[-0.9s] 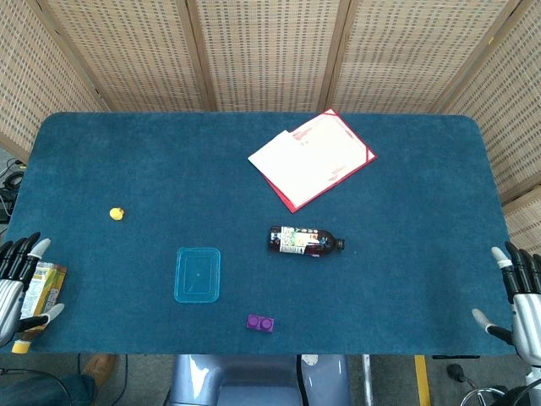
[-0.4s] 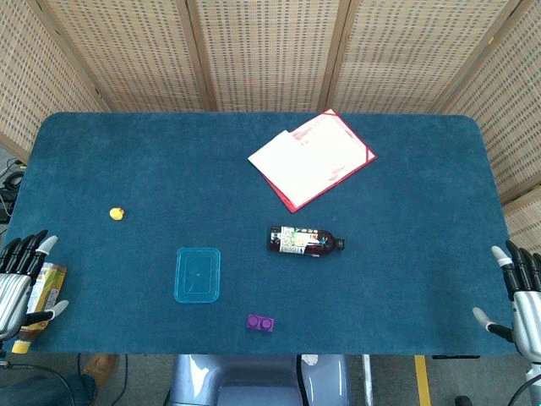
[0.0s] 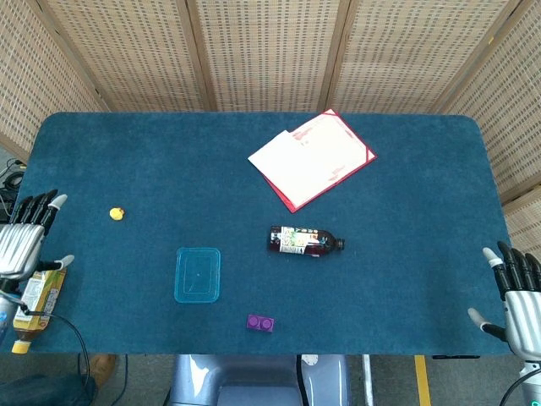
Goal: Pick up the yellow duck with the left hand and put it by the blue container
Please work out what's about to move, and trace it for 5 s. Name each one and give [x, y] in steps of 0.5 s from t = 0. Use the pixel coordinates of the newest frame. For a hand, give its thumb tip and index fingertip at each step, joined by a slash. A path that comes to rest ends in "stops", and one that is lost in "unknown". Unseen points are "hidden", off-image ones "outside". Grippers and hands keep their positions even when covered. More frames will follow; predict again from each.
yellow rubber duck: [117, 214] [117, 214] [117, 214] [117, 214] [119, 215] [132, 214] [156, 239] [182, 294] [192, 316] stops
left robot hand: [73, 257]/[66, 196] [98, 217]/[101, 191] [117, 219]/[121, 197] [117, 221]/[120, 203] [119, 221]/[122, 208] [132, 220]/[137, 208] [154, 245]/[162, 233] [178, 299]/[189, 289] [187, 320]/[199, 312] [188, 321]/[202, 308] [179, 311]/[205, 282]
right robot hand: [470, 310]/[485, 250] [473, 303]/[489, 244] [479, 301]/[497, 243] [479, 299]/[496, 244] [480, 300]/[497, 244] [479, 301]/[496, 244] [479, 301]/[498, 245] [481, 302]/[500, 245] stops

